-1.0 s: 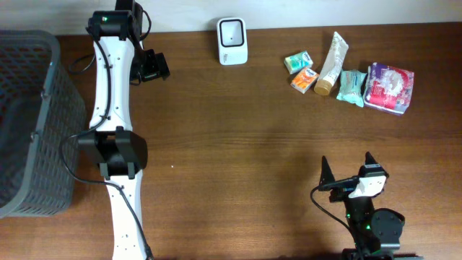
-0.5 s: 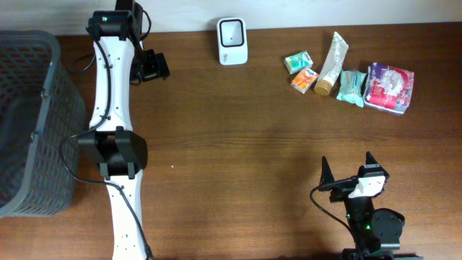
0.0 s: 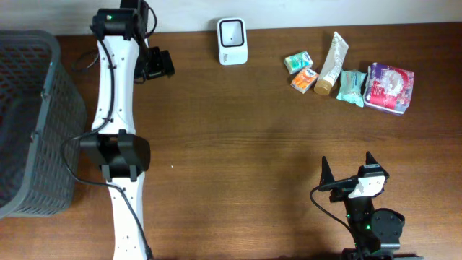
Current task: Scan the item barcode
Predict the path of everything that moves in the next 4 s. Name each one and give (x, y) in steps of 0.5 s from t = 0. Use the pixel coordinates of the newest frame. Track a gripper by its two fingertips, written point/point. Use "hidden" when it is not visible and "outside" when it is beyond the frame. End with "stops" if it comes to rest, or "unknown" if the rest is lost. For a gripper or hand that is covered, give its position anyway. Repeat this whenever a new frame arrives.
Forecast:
robot's left gripper: (134, 87)/(168, 77) (131, 90)/(172, 81) (124, 171)/(164, 168) (123, 161)/(162, 162) (113, 168)/(152, 163) stops

